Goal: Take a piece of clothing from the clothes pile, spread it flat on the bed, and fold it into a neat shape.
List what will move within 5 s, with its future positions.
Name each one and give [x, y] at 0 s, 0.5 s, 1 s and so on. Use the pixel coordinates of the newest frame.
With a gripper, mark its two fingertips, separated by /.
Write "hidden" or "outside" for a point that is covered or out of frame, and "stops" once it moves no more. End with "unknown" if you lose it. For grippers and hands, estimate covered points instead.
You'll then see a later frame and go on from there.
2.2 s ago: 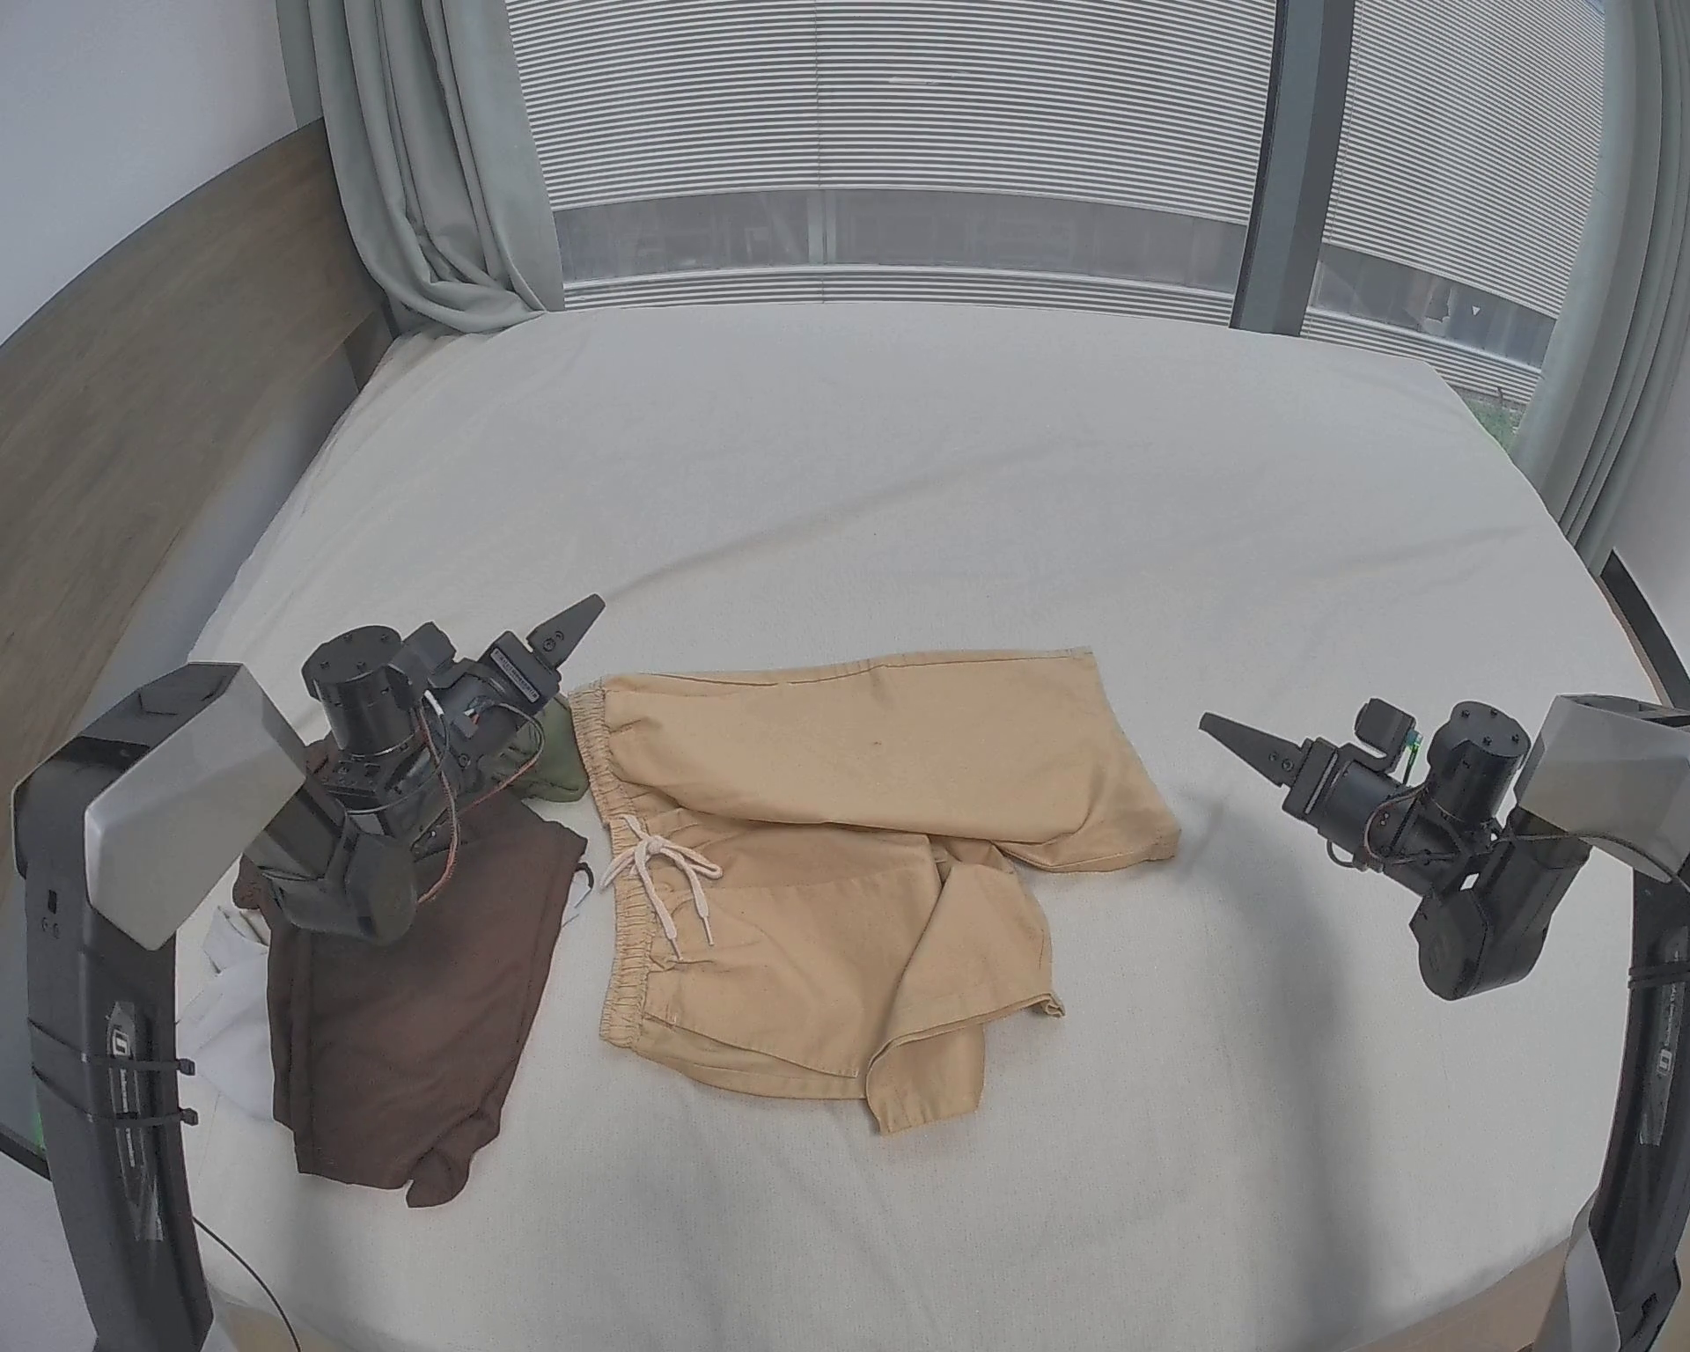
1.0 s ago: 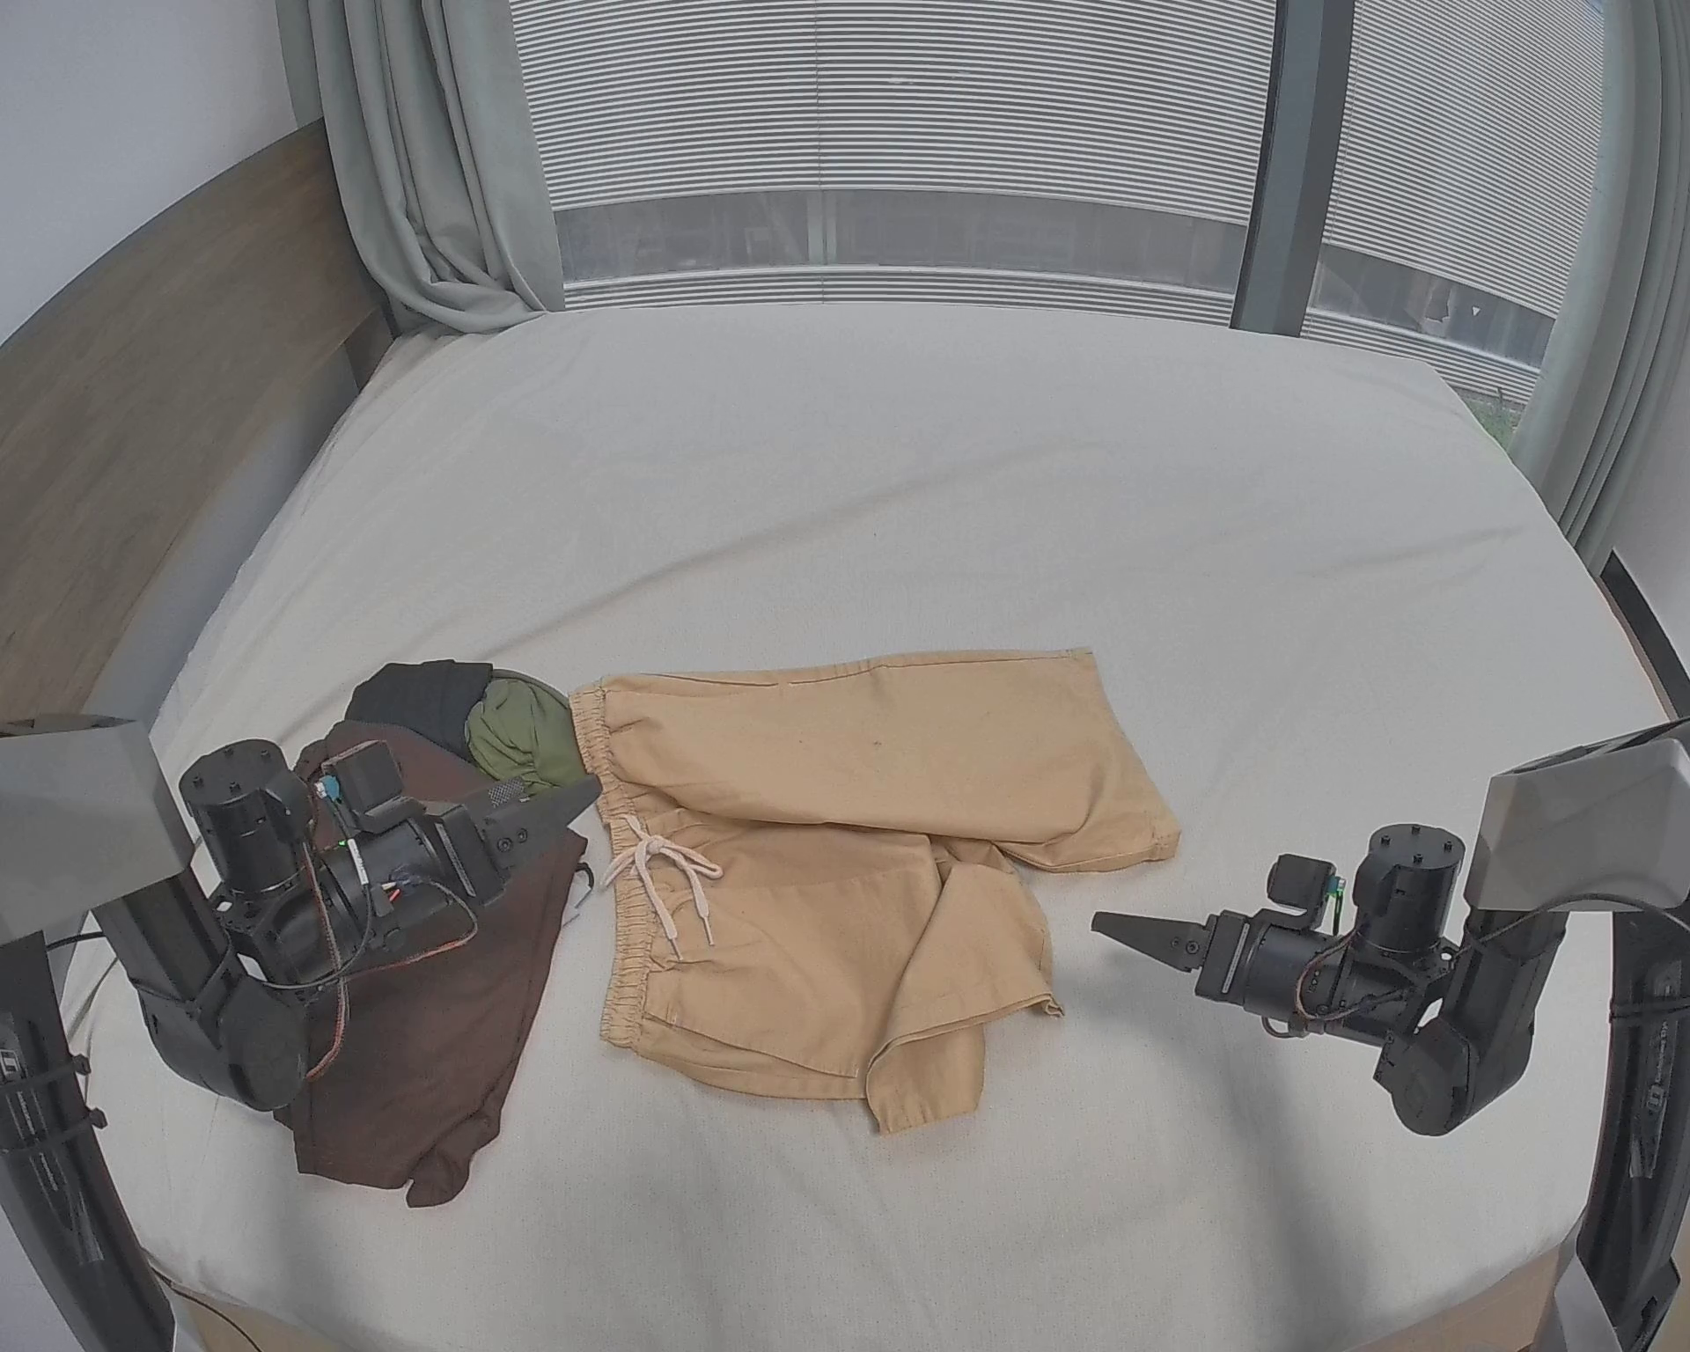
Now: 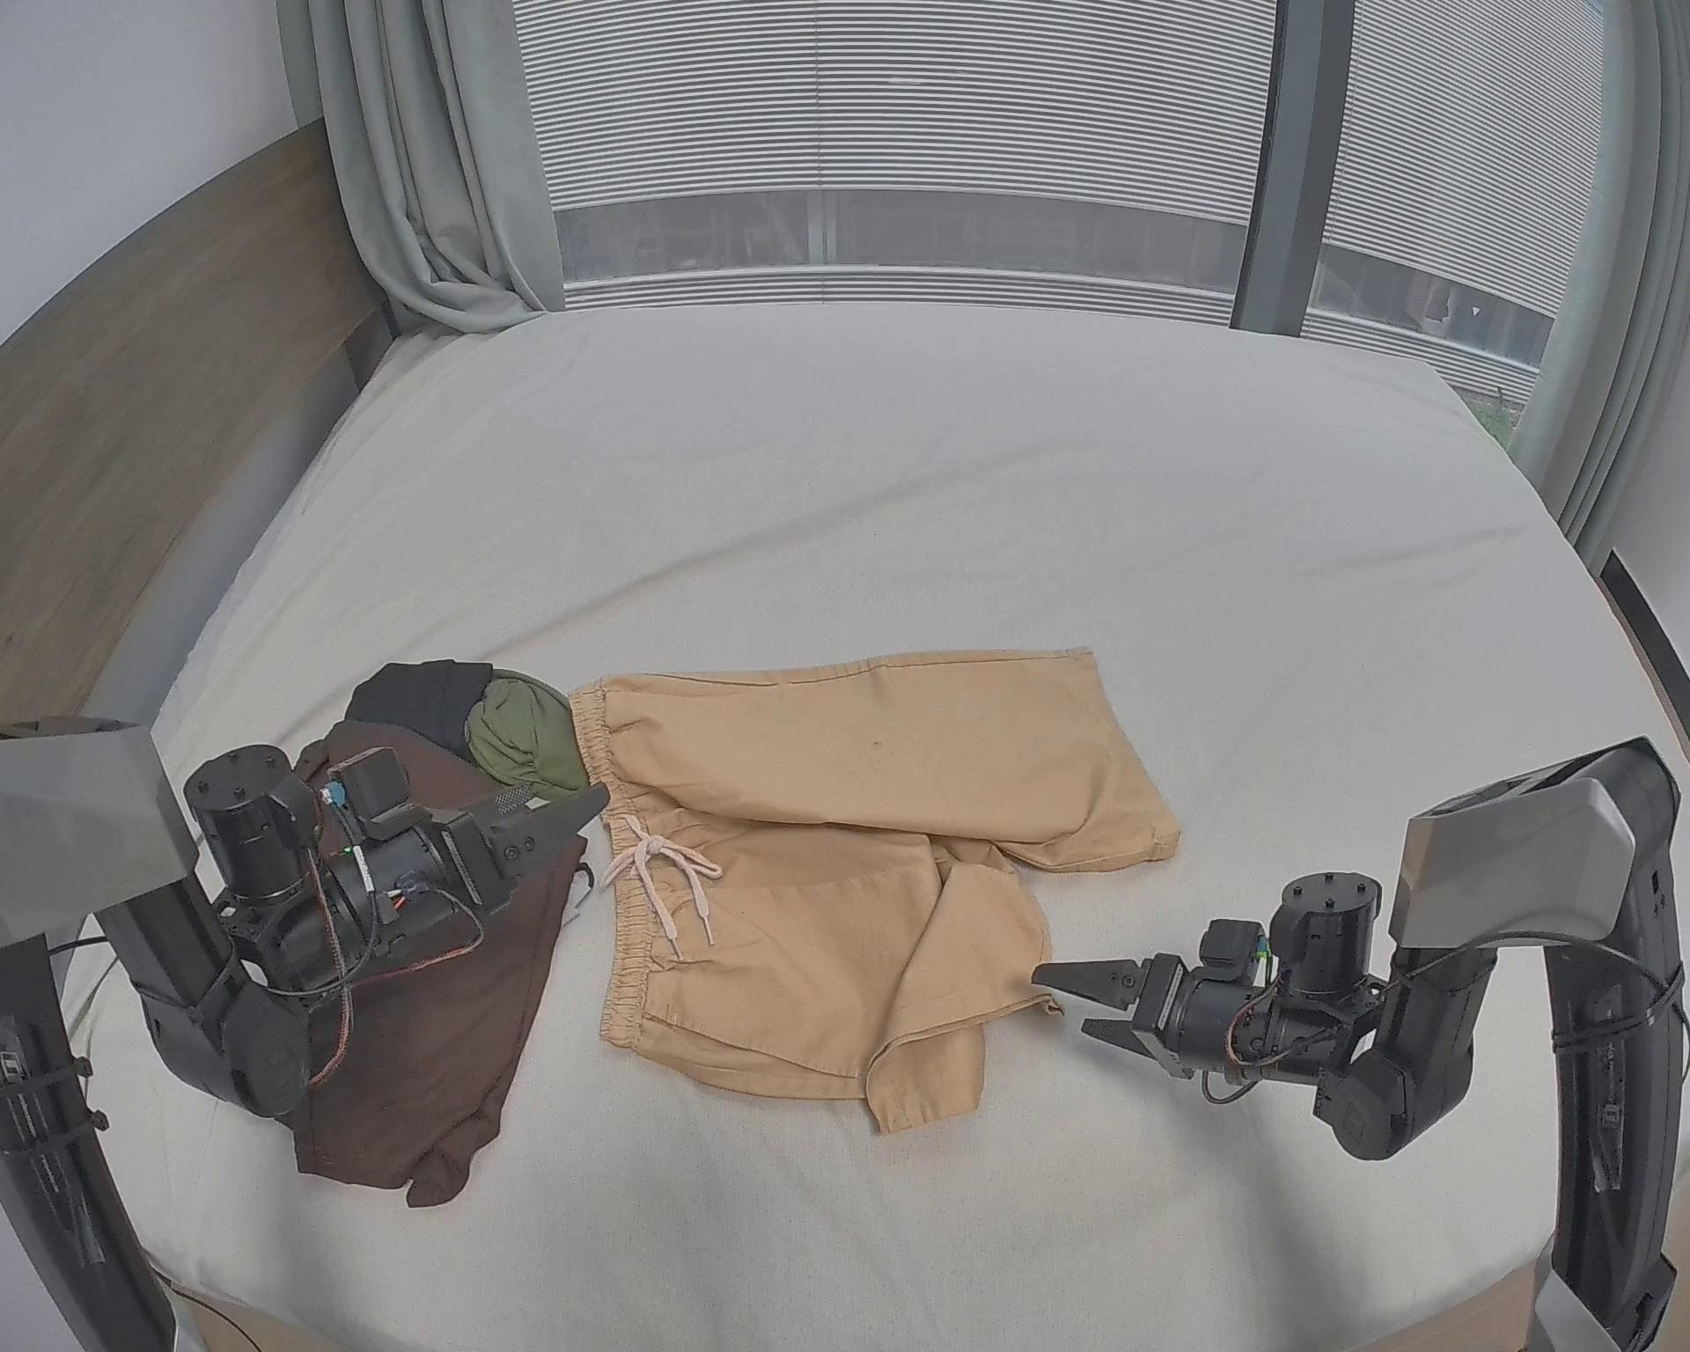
tan drawstring shorts: [845, 864] [845, 864] [845, 864] [846, 864] [850, 865] [855, 866] [877, 882] stops
robot's left gripper: [527, 787]/[600, 791] [528, 786]/[601, 790] [528, 783]/[601, 788] [531, 784]/[604, 789] [533, 785]/[606, 789] [534, 787]/[608, 792] [543, 798]/[618, 803] [548, 811]/[622, 817] [556, 842]/[629, 848] [569, 895]/[643, 898] [574, 946]/[649, 945]
robot's right gripper: [1041, 968]/[1089, 1016] [1008, 954]/[1064, 1002] [984, 947]/[1038, 1000] [995, 912]/[1041, 978] [1025, 927]/[1042, 952] [1102, 896]/[1104, 899] [1155, 844]/[1157, 847] [1159, 830]/[1161, 833] [1142, 797]/[1186, 842] [1160, 759]/[1212, 812] [1116, 772]/[1179, 816]

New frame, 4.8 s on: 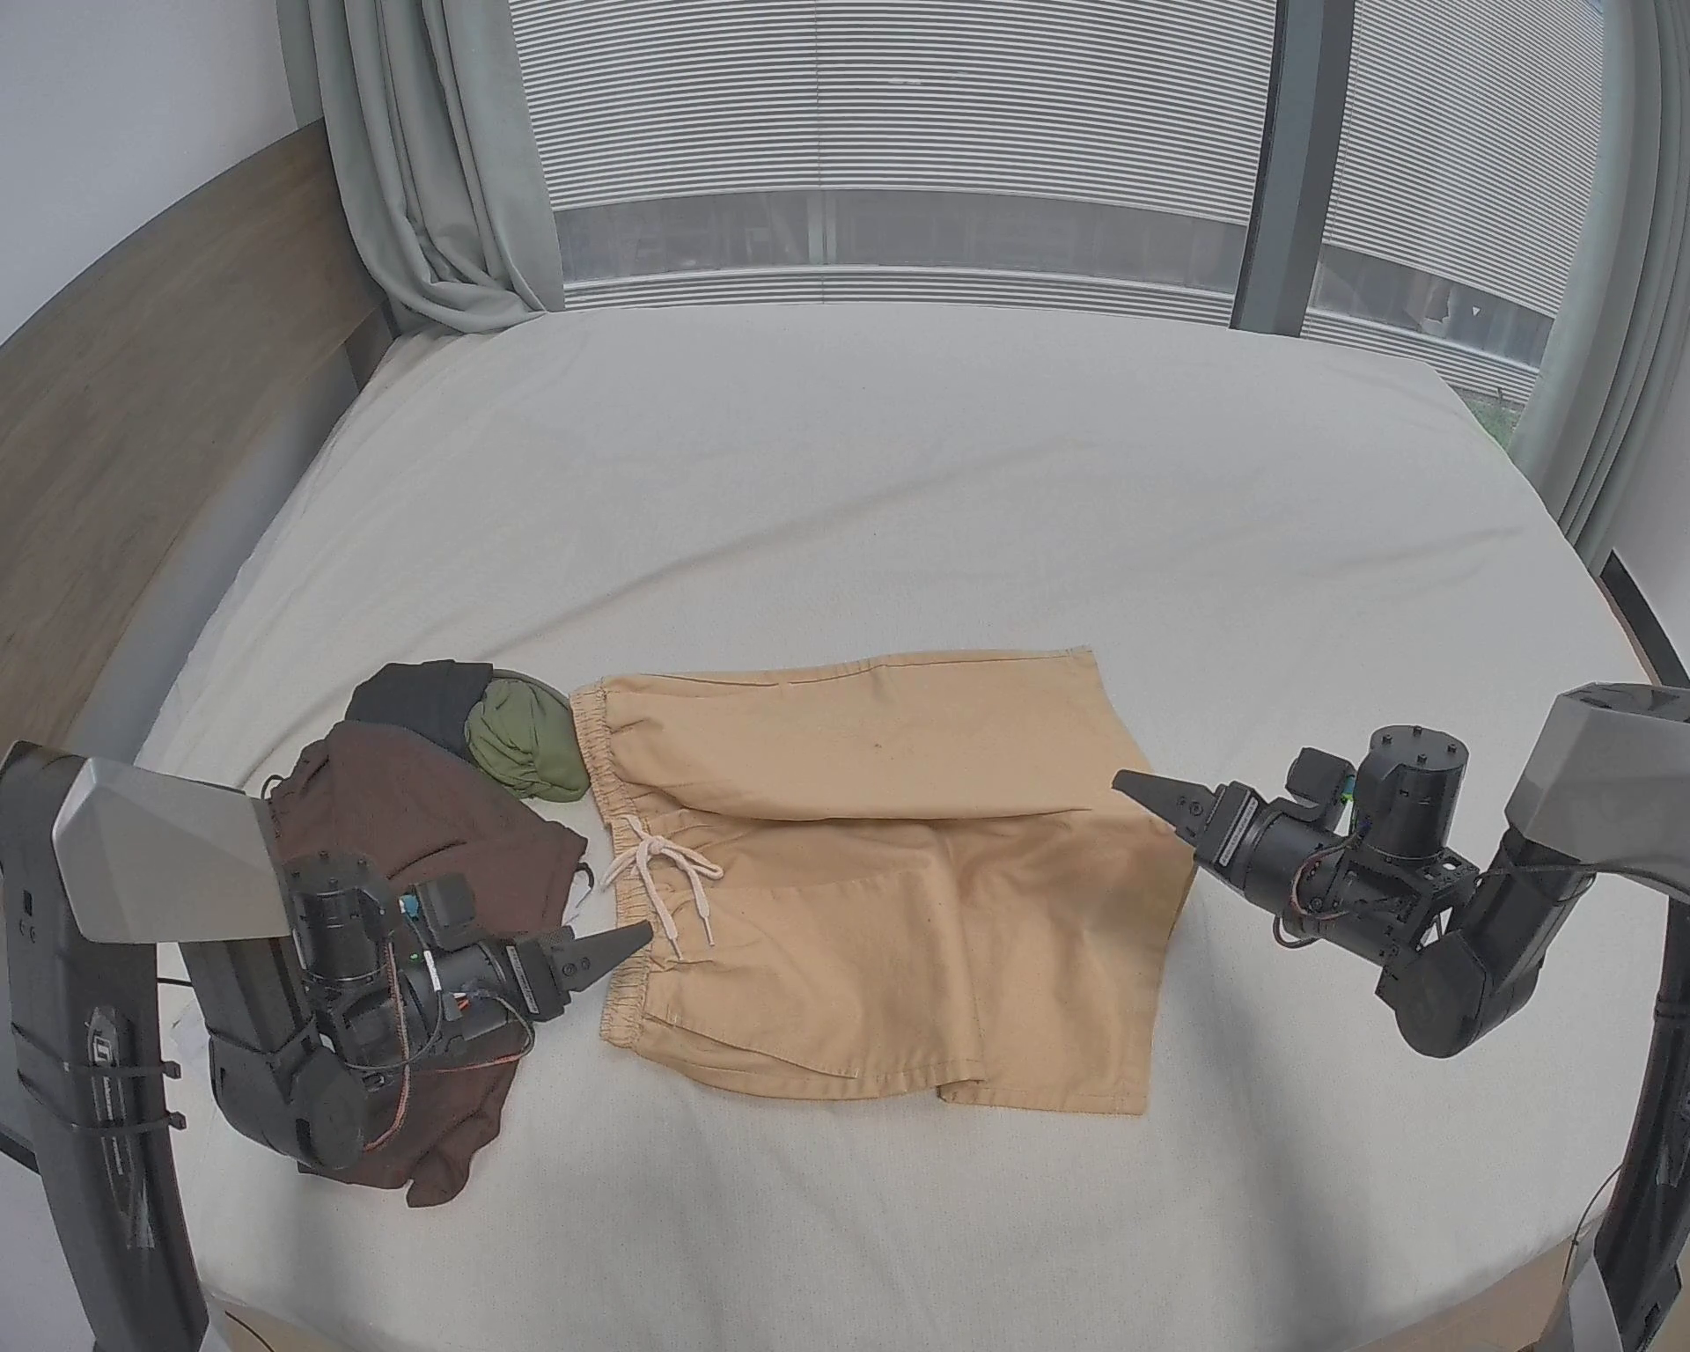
robot's left gripper: [570, 927]/[645, 927] [586, 980]/[662, 978] [598, 1010]/[675, 1007] [610, 1015]/[682, 1012] [641, 1015]/[646, 1015] [640, 1014]/[646, 1014] [640, 1011]/[645, 1011] [639, 1011]/[644, 1011] [638, 1010]/[643, 1010] [631, 1000]/[636, 999] [597, 1038]/[603, 1037]
robot's right gripper: [1124, 774]/[1185, 821] [1116, 766]/[1179, 810] [1117, 763]/[1179, 807] [1116, 763]/[1179, 807] [1118, 851]/[1189, 881] [1109, 1020]/[1190, 1026] [1094, 1066]/[1174, 1075] [1068, 1065]/[1146, 1083] [1105, 1082]/[1110, 1083] [1117, 1093]/[1121, 1094] [1147, 1124]/[1152, 1124]

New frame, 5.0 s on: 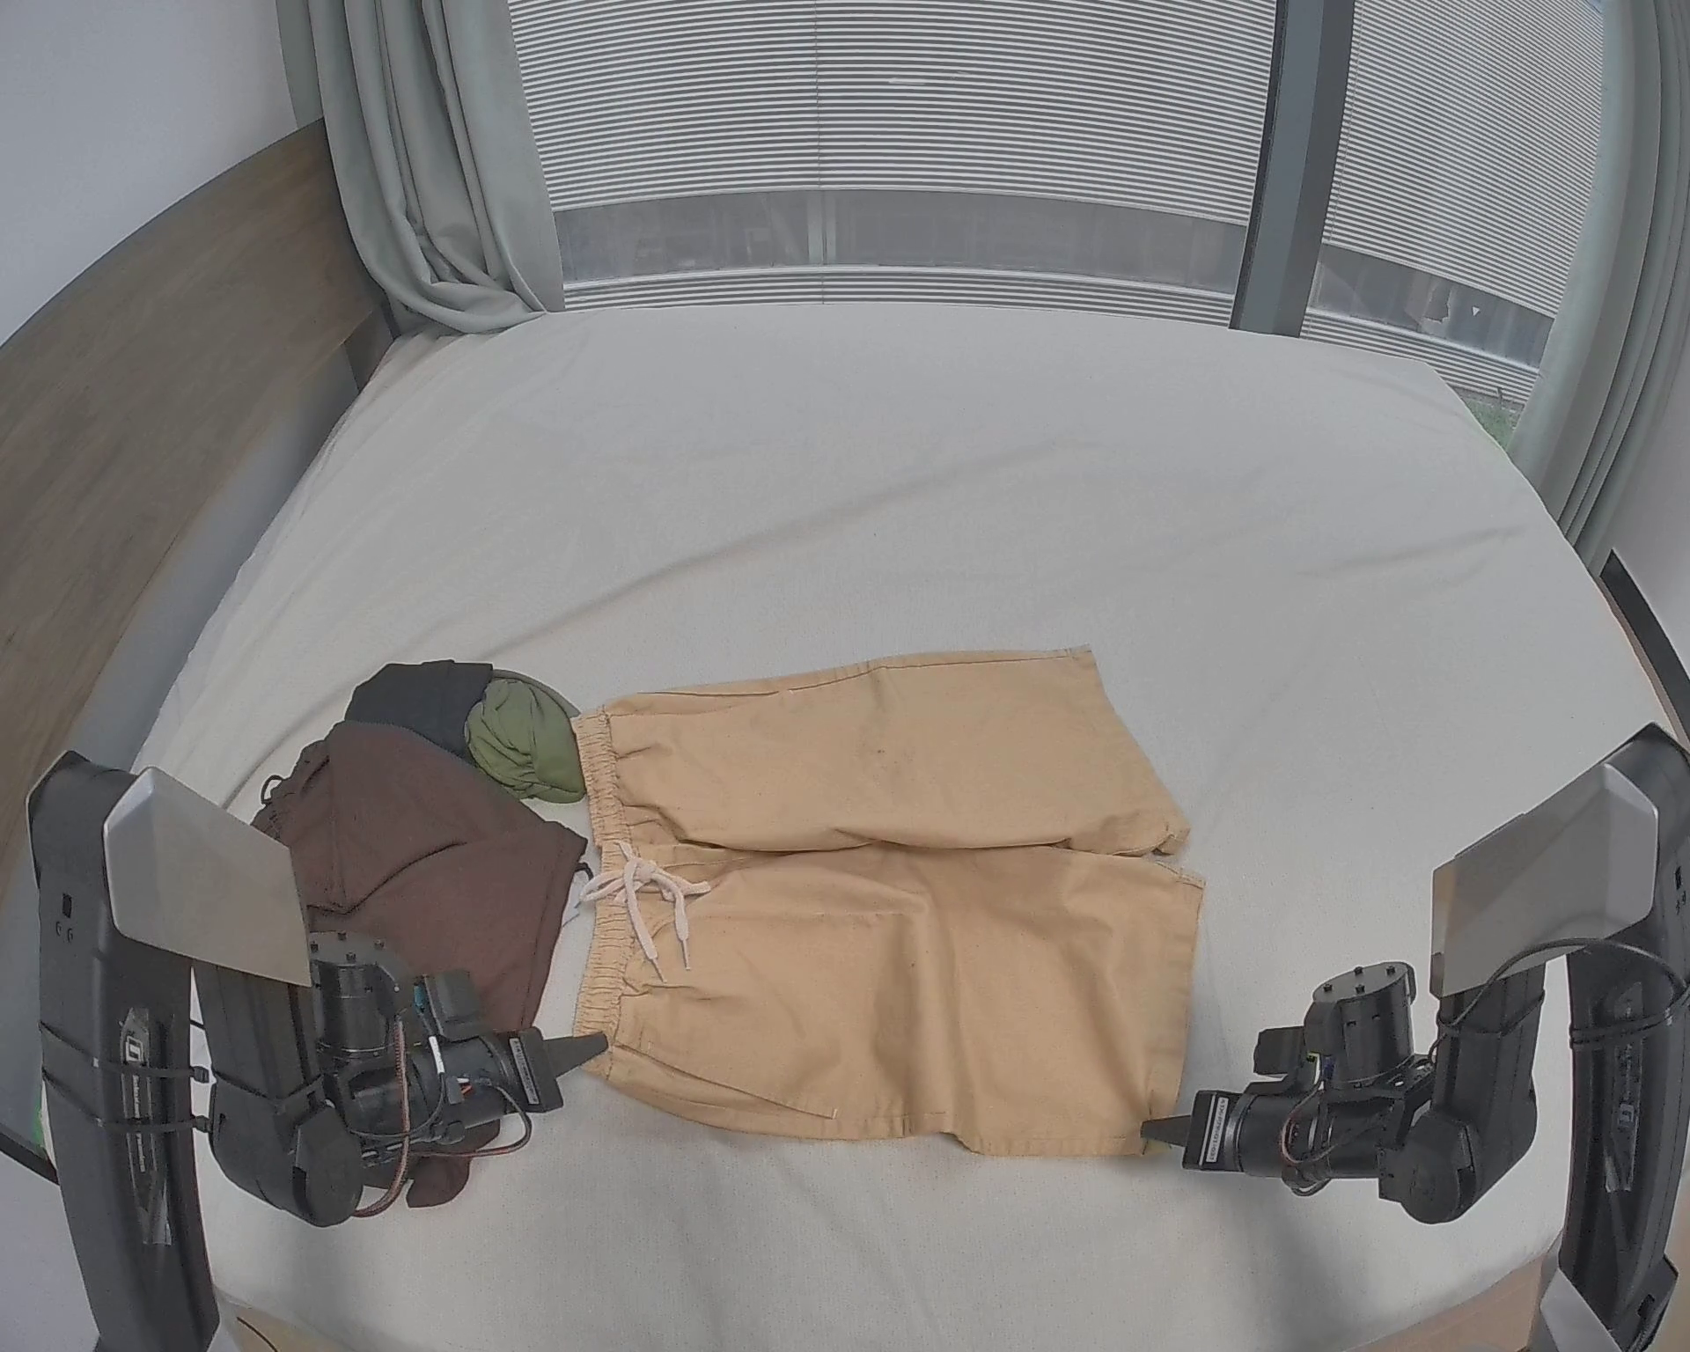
tan drawstring shorts: [885, 911] [879, 914] [879, 914] [880, 916] [882, 919] [890, 945] [887, 956] [885, 943] [887, 917] [892, 886] [897, 856]
robot's left gripper: [597, 1038]/[603, 1037] [574, 1053]/[580, 1052] [578, 1055]/[583, 1055] [578, 1054]/[583, 1054] [580, 1056]/[585, 1055] [574, 1104]/[579, 1104] [556, 1152]/[561, 1153] [572, 1048]/[578, 1048] [566, 1025]/[572, 1025] [557, 978]/[562, 976] [553, 941]/[559, 940]
robot's right gripper: [1147, 1124]/[1152, 1124] [1150, 1118]/[1157, 1118] [1107, 1128]/[1187, 1133] [1134, 1129]/[1162, 1131] [1155, 1144]/[1160, 1144] [1172, 1166]/[1176, 1166] [1183, 1175]/[1188, 1175] [1198, 1052]/[1202, 1052] [1207, 1021]/[1212, 1021] [1223, 941]/[1227, 941] [1242, 854]/[1246, 855]

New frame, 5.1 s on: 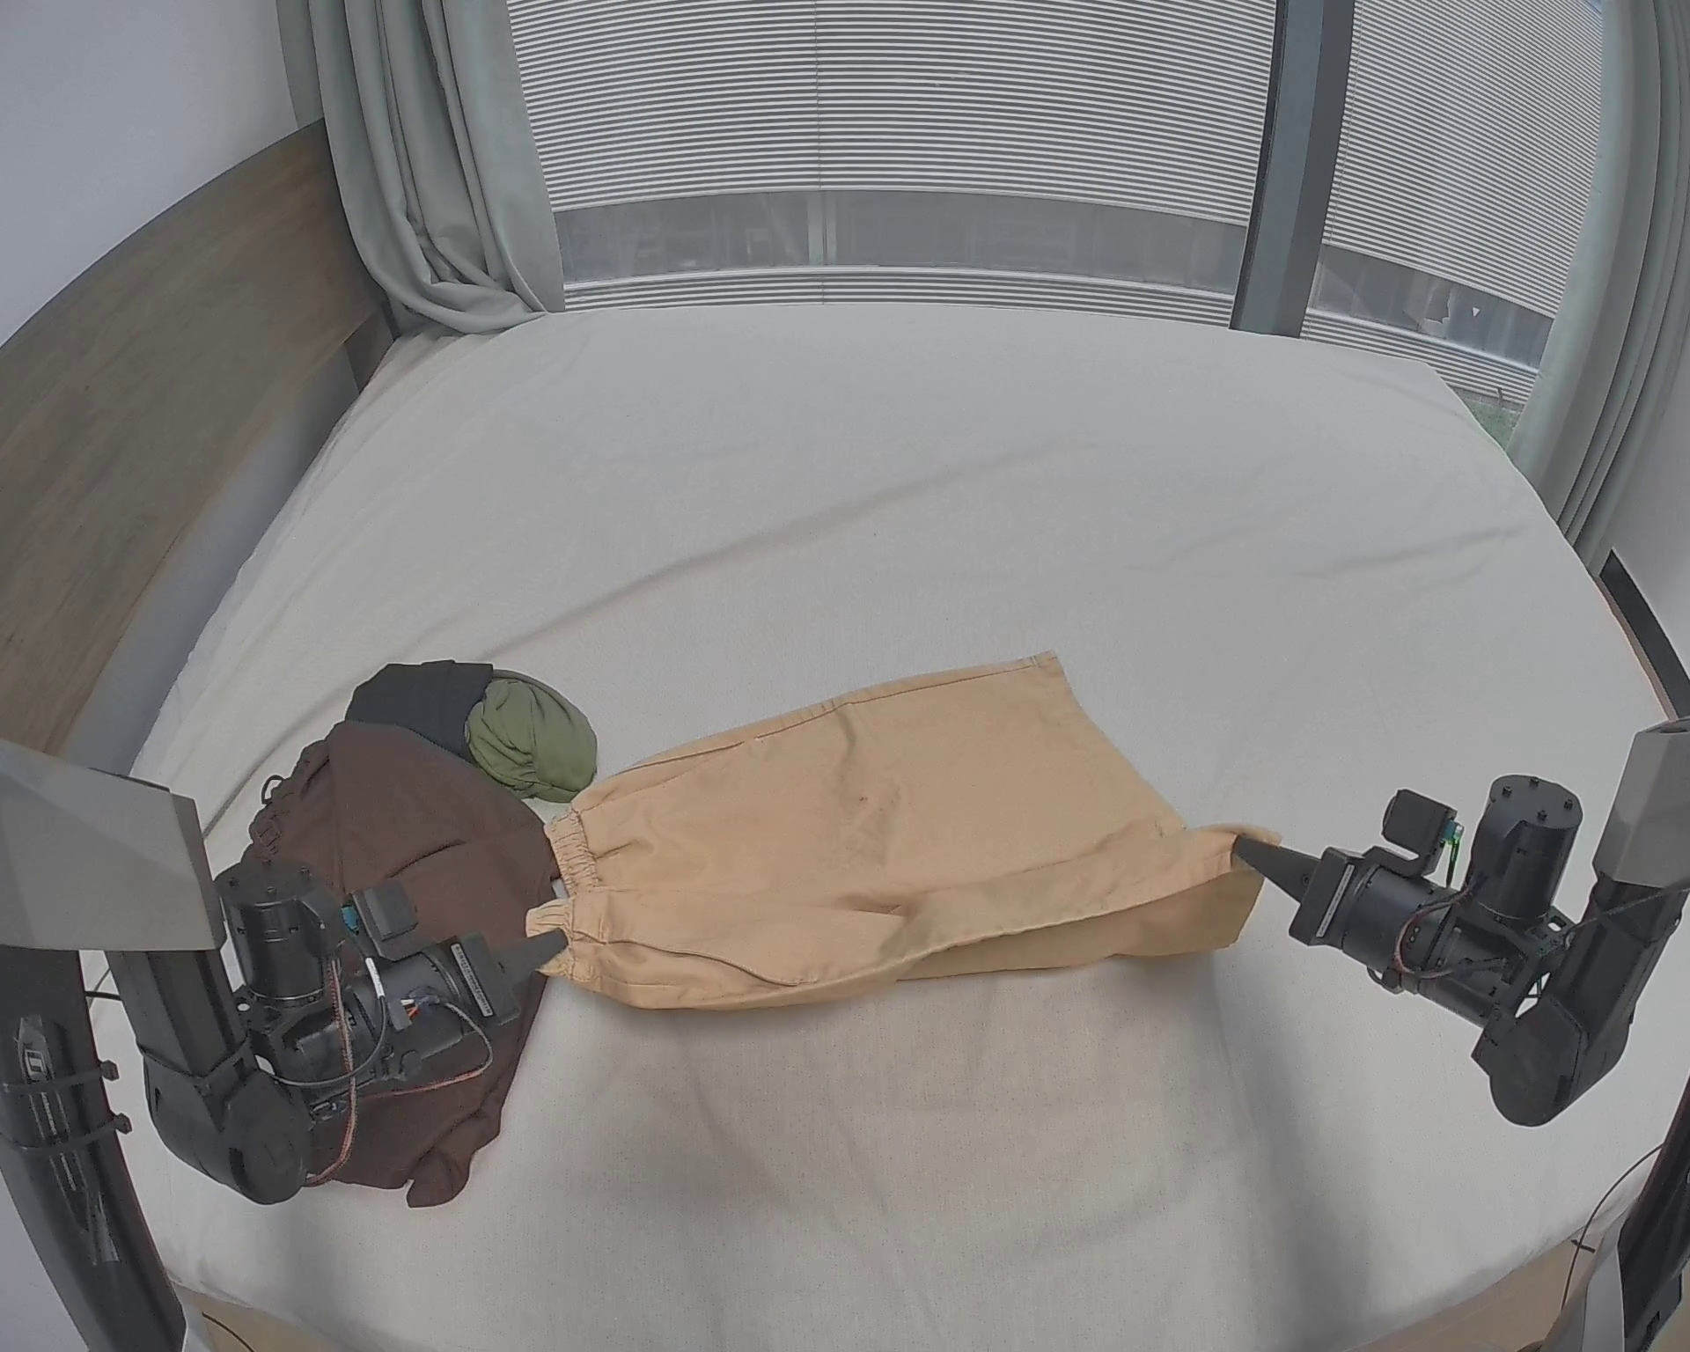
tan drawstring shorts: [898, 850] [903, 843] [904, 829] [906, 812] [908, 803] [901, 803] [893, 806] [881, 816] stops
robot's left gripper: [554, 937]/[559, 935] [549, 916]/[554, 914] [551, 878]/[556, 874] [546, 847]/[551, 842] [537, 827]/[542, 823] [543, 822]/[548, 817] [540, 822]/[544, 818] [513, 830]/[563, 770] [520, 819]/[577, 753] [529, 820]/[606, 775] [522, 836]/[611, 812]
robot's right gripper: [1244, 838]/[1248, 839] [1232, 785]/[1236, 786] [1215, 719]/[1219, 721] [1202, 654]/[1206, 656] [1176, 625]/[1180, 627] [1149, 620]/[1153, 622] [1128, 623]/[1132, 625] [1091, 614]/[1152, 638] [1109, 672]/[1179, 700] [1111, 748]/[1177, 778] [1066, 830]/[1135, 852]

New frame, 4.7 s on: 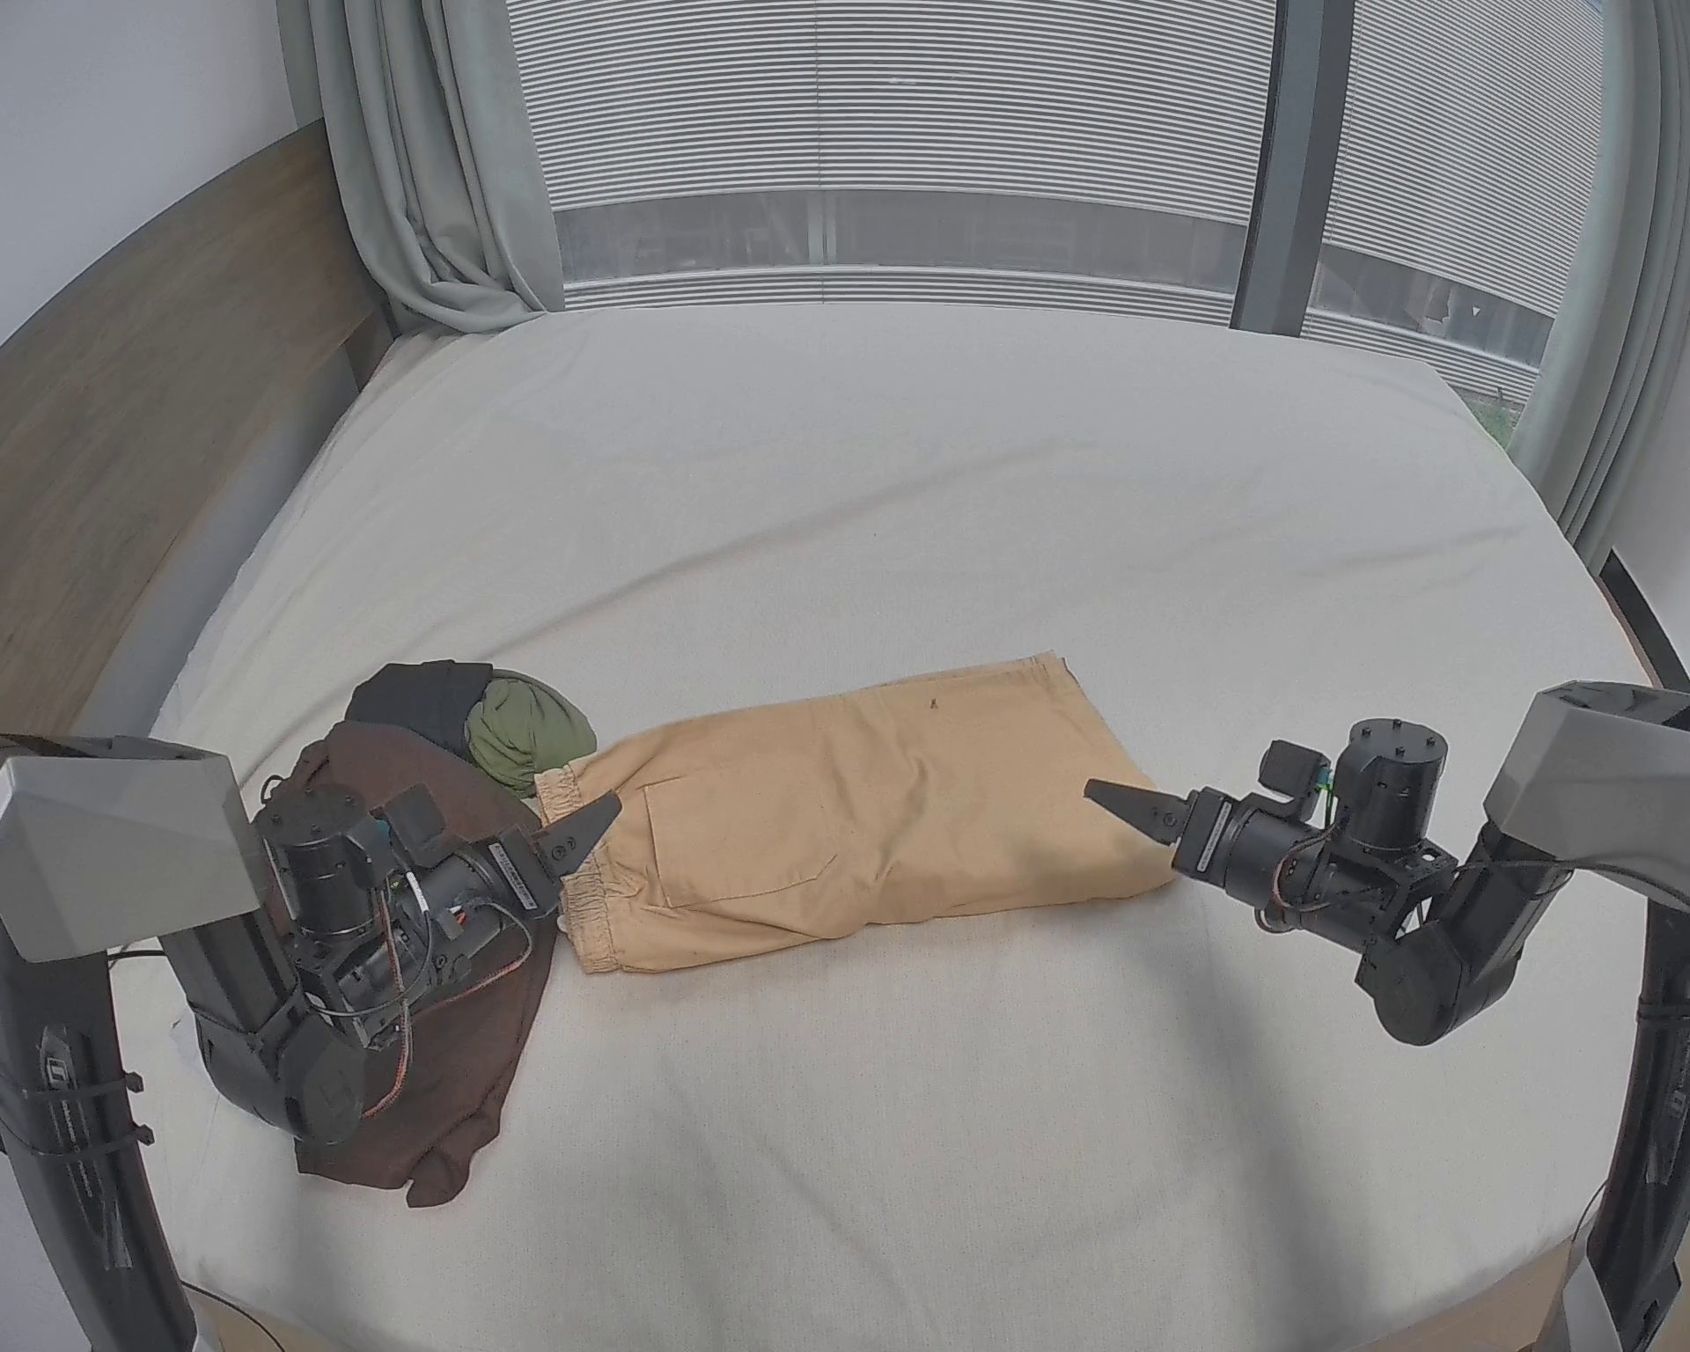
tan drawstring shorts: [874, 816] [874, 816] [874, 816] [874, 816] [876, 818] [883, 830] [891, 843] [926, 896] [963, 945] [977, 961] [977, 961]
robot's left gripper: [524, 826]/[611, 797] [521, 838]/[611, 813] [522, 842]/[611, 817] [523, 846]/[611, 820] [522, 845]/[610, 820] [522, 846]/[610, 820] [522, 847]/[608, 819] [522, 850]/[608, 821] [524, 858]/[608, 830] [546, 883]/[629, 861] [570, 904]/[647, 888]
robot's right gripper: [1096, 779]/[1163, 805] [1054, 851]/[1124, 872] [1040, 883]/[1111, 905] [1016, 872]/[1087, 895] [988, 832]/[1059, 865] [1012, 860]/[1027, 867] [1034, 875]/[1039, 878] [1087, 945]/[1093, 947] [1144, 1022]/[1151, 1023] [1129, 1020]/[1175, 1028] [1102, 1095]/[1193, 1102]

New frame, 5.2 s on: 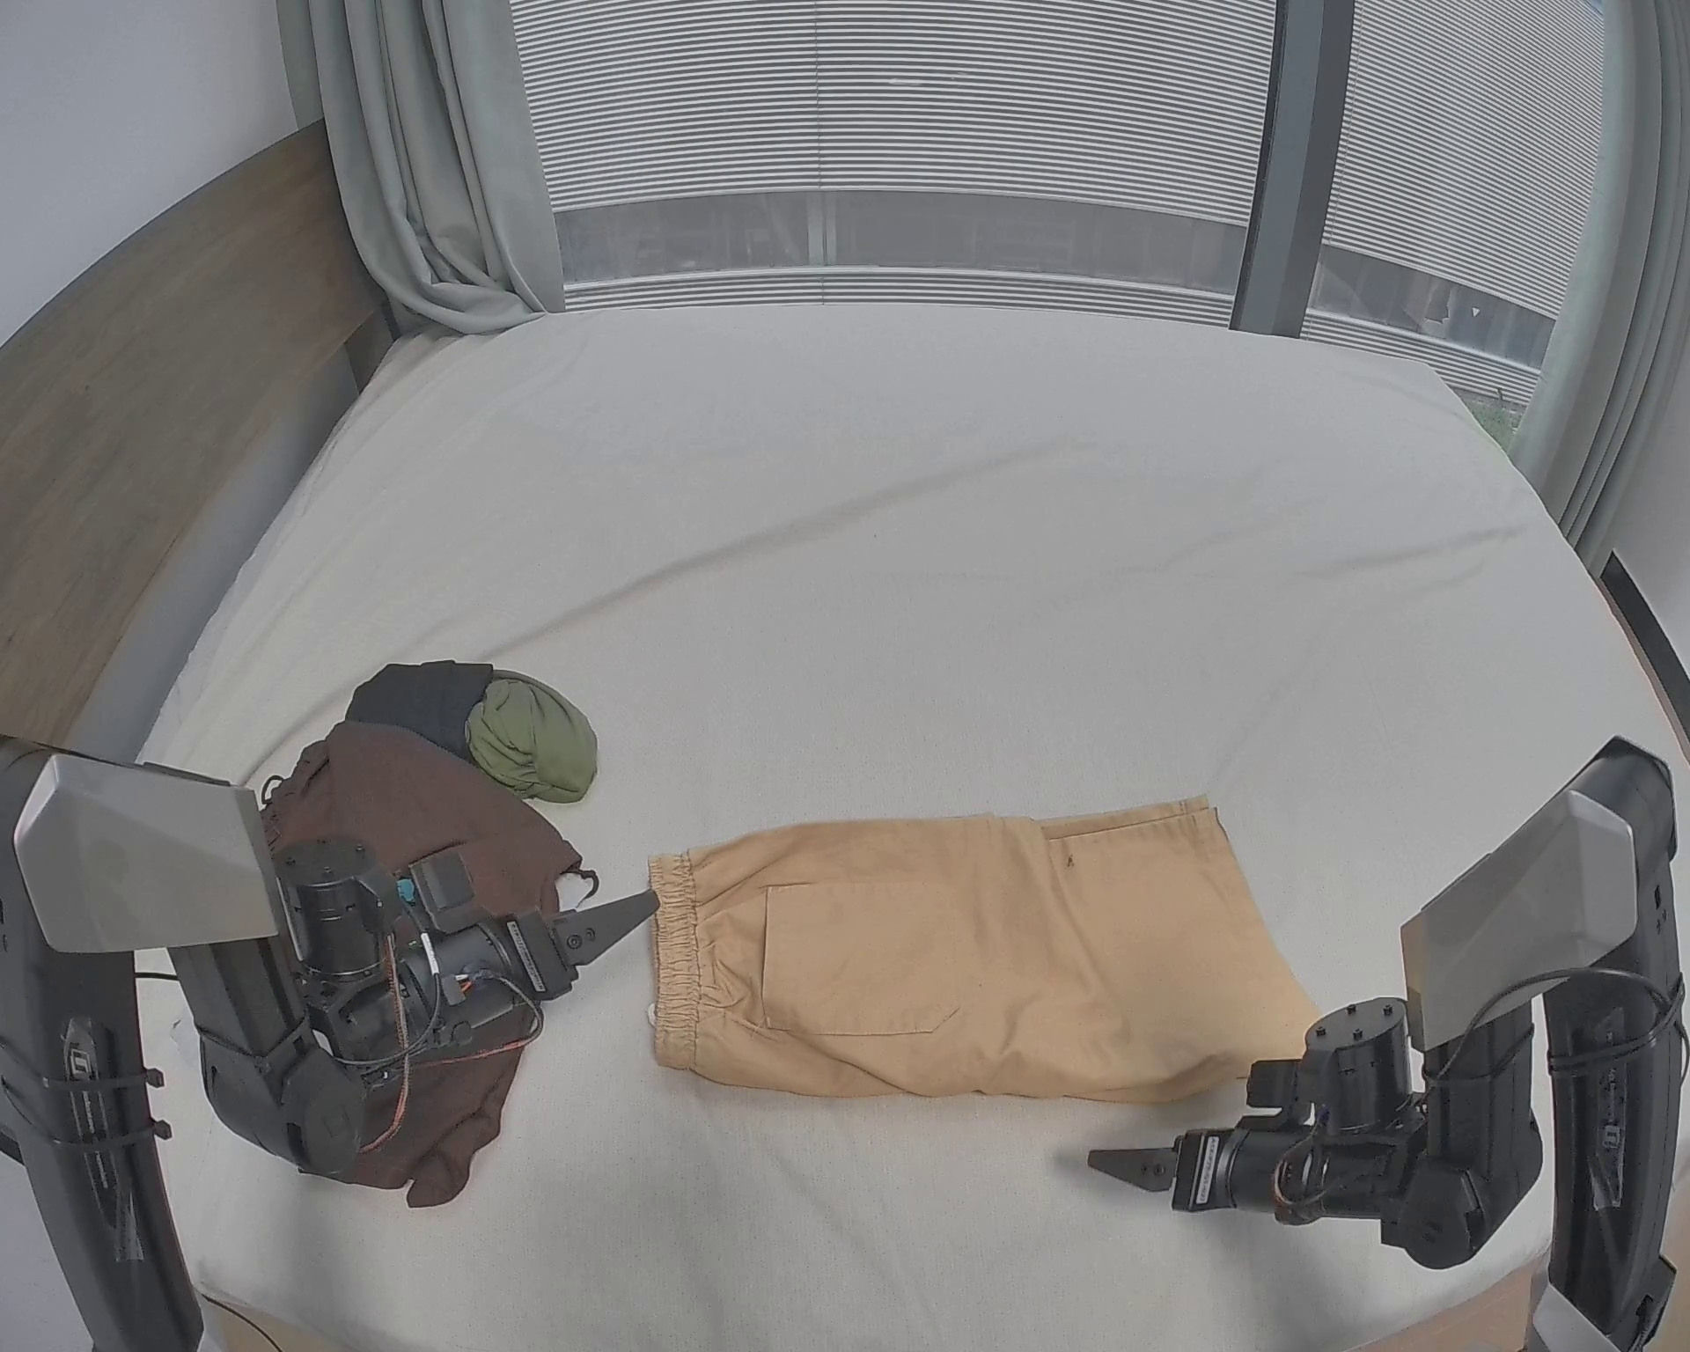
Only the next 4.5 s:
tan drawstring shorts: [977, 961] [977, 961] [977, 961] [977, 961] [977, 961] [975, 961] [970, 961] [933, 969] [884, 978] [838, 984]
robot's left gripper: [574, 911]/[650, 897] [597, 948]/[671, 936] [628, 1001]/[702, 991] [650, 1002]/[724, 993] [689, 995]/[760, 984] [712, 988]/[735, 983] [702, 973]/[712, 970] [658, 975]/[668, 971] [584, 970]/[593, 965] [534, 963]/[542, 959]
robot's right gripper: [1097, 1144]/[1188, 1142] [1079, 1155]/[1153, 1126] [1094, 1090]/[1162, 1064] stops

